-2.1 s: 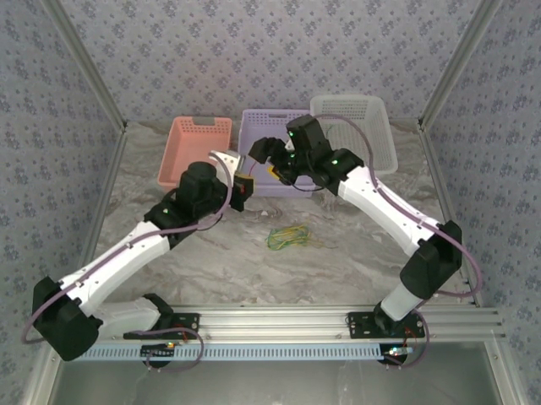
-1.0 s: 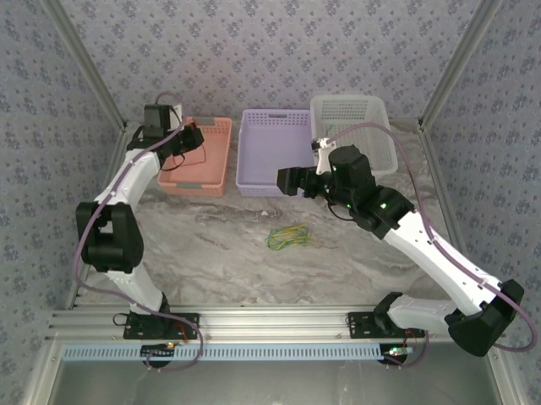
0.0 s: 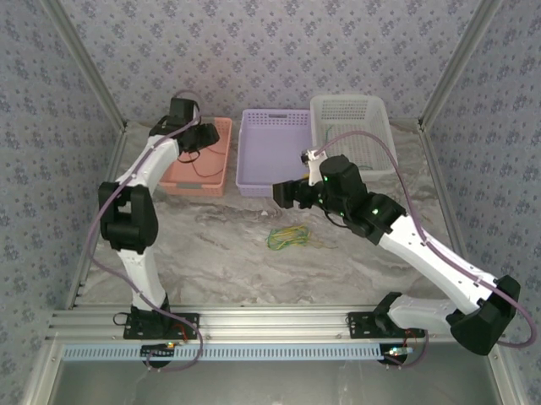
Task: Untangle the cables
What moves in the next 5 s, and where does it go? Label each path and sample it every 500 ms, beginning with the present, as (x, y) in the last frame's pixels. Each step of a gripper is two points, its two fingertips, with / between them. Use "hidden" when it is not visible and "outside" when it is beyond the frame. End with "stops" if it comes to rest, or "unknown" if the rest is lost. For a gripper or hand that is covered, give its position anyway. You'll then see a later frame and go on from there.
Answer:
yellow-green cable: (289, 235) (289, 235) (289, 235) (289, 235) (287, 230) (292, 209) (338, 209) (320, 216) (313, 220) (306, 224) (301, 226)
yellow-green cable: (287, 236) (287, 236) (287, 236) (287, 236) (282, 234) (267, 222) (242, 230) (235, 239) stops
yellow-green cable: (292, 238) (292, 238) (292, 238) (292, 238) (287, 235) (270, 223) (254, 234) (249, 240) stops
robot's left gripper: (201, 142)/(214, 136) (231, 185)/(244, 182) (261, 231)/(272, 232) (272, 230)/(275, 230) (266, 226)/(266, 226) (238, 213)/(238, 213) (221, 223)/(221, 223) (230, 213)/(245, 211) (272, 214)/(283, 217) (281, 228)/(293, 230) (290, 232)/(299, 234)
robot's right gripper: (276, 186)/(303, 178) (296, 213)/(321, 211) (302, 221)/(320, 226) (301, 222)/(305, 225) (310, 210)/(310, 210) (346, 193)/(346, 194) (368, 191)/(368, 191) (344, 189)/(344, 189) (317, 195)/(318, 195) (306, 199)/(306, 199) (302, 201)/(302, 201)

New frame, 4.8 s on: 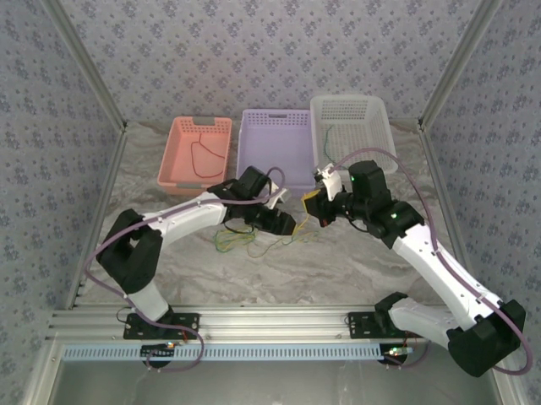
yellow-green cable: (302, 226) (300, 225) (300, 221) (285, 207) (273, 203) (277, 202) (268, 172) (270, 142) (273, 151) (272, 152) (268, 155)
robot's left gripper: (284, 230)/(295, 232) (294, 233)/(300, 234) (295, 225)/(295, 225) (231, 201)/(231, 201) (191, 204)/(191, 204) (192, 209)/(192, 209) (200, 140)/(200, 140) (249, 99)/(249, 99) (270, 116)/(271, 114) (256, 130)/(267, 120) (247, 110)/(260, 101)
robot's right gripper: (302, 201)/(303, 201) (301, 202)/(301, 201) (302, 201)/(302, 201) (344, 184)/(345, 184) (357, 189)/(357, 189) (362, 188)/(361, 188) (341, 179)/(342, 179) (305, 153)/(305, 154) (293, 160)/(293, 160) (293, 156)/(298, 158) (293, 153)/(304, 157)

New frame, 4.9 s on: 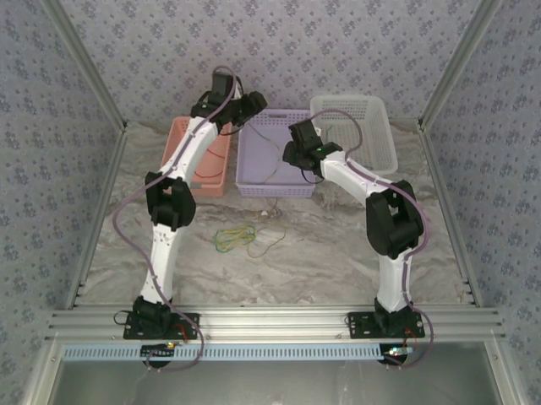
yellow-green cable: (234, 239) (234, 239) (234, 239) (235, 239) (237, 235) (242, 223) (243, 216) (246, 214) (250, 212) (259, 213) (277, 208)
yellow-green cable: (248, 240) (248, 240) (248, 240) (248, 240) (248, 239) (249, 233) (247, 229) (249, 230) (252, 231) (260, 230) (278, 227)
robot's left gripper: (251, 114)/(263, 105) (225, 123)/(237, 115) (205, 215)/(218, 208) (208, 238)/(221, 233) (219, 235)/(221, 234) (224, 223)/(224, 223) (226, 218)/(226, 218) (232, 212)/(232, 212) (239, 210)/(239, 210) (233, 212)/(243, 209) (254, 235)/(269, 237)
robot's right gripper: (290, 153)/(302, 157) (290, 154)/(303, 156) (268, 208)/(284, 203) (260, 231)/(274, 227) (258, 229)/(272, 227) (272, 222)/(287, 221) (276, 224)/(290, 226) (274, 207)/(286, 208) (262, 209)/(274, 210) (268, 199)/(269, 199) (291, 190)/(292, 190)

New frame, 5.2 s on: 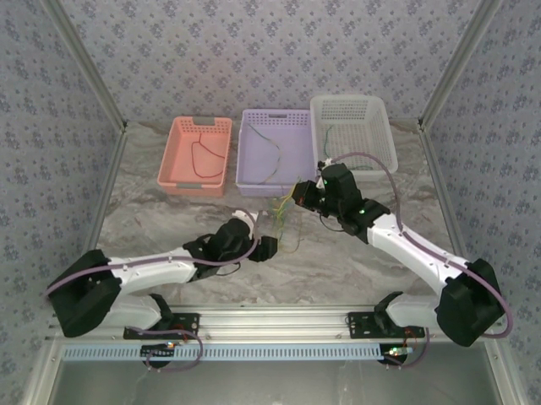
yellow-green cable: (284, 206) (288, 203) (292, 201) (313, 185) (335, 169) (325, 184) (304, 200) (298, 203) (295, 206) (283, 205) (268, 181)
yellow-green cable: (285, 225) (285, 225) (267, 209) (247, 214) (226, 218) (231, 221) stops
robot's left gripper: (257, 237)/(275, 241) (268, 224)/(287, 229) (264, 213)/(265, 213) (235, 214)/(235, 214) (226, 230)/(226, 230) (224, 205)/(241, 201) (261, 207)/(276, 198) (274, 205)/(284, 195) (279, 199)/(279, 199) (259, 188)/(259, 188) (239, 127)/(239, 127)
robot's right gripper: (294, 191)/(294, 191) (299, 189)/(300, 189) (319, 190)/(320, 190) (350, 174)/(351, 174) (376, 150)/(376, 151) (352, 164)/(353, 165) (321, 181)/(322, 181) (312, 186)/(313, 186) (313, 188)/(313, 188) (316, 196)/(316, 196) (297, 200)/(298, 200)

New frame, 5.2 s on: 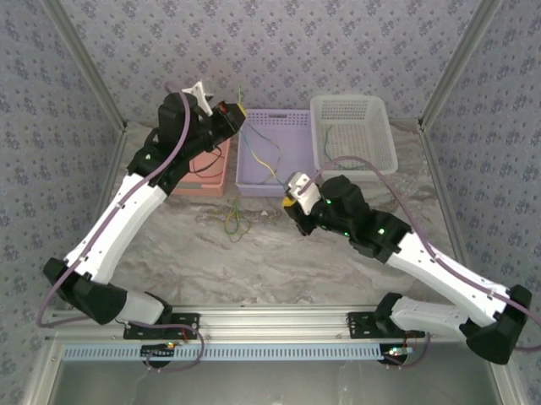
yellow-green cable: (263, 165) (261, 164) (260, 161) (270, 199) (280, 130) (284, 97) (280, 119) (276, 142) (275, 149) stops
robot's left gripper: (241, 110)/(241, 110) (250, 101)/(250, 101) (248, 100)/(248, 100) (218, 86)/(233, 70) (188, 138)/(202, 126) (210, 192)/(223, 185) (210, 198)/(223, 192) stops
robot's right gripper: (285, 203)/(286, 202) (272, 207)/(272, 206) (268, 209)/(269, 208) (277, 210)/(277, 209) (294, 146)/(295, 146) (281, 114)/(281, 114) (283, 139)/(284, 139) (289, 160)/(289, 160) (288, 163)/(289, 163) (292, 167)/(292, 167) (294, 171)/(294, 171)

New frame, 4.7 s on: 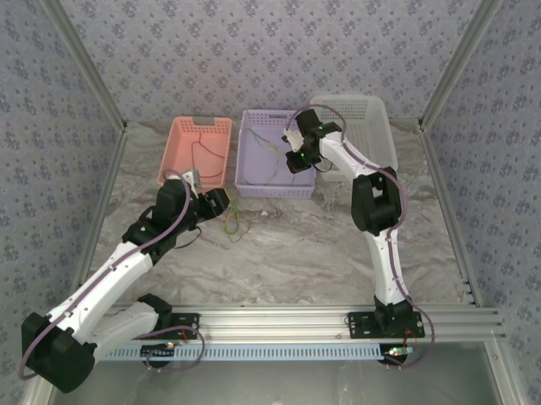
yellow-green cable: (276, 152) (277, 152) (279, 154) (285, 155) (289, 157) stops
robot's left gripper: (212, 200)/(225, 194) (213, 201)/(226, 195) (214, 201)/(227, 196) (214, 202)/(227, 197) (213, 202)/(226, 197) (203, 221)/(215, 216) (208, 232)/(217, 224) (207, 227)/(215, 219) (207, 227)/(214, 218) (207, 227)/(215, 218) (206, 219)/(214, 209)
robot's right gripper: (292, 169)/(292, 169) (295, 167)/(295, 167) (300, 172)/(301, 171) (292, 170)/(304, 166) (289, 160)/(302, 155) (272, 183)/(284, 178) (235, 220)/(247, 218) (228, 206)/(238, 207) (231, 206)/(235, 206) (232, 204)/(233, 204) (232, 197)/(232, 197)

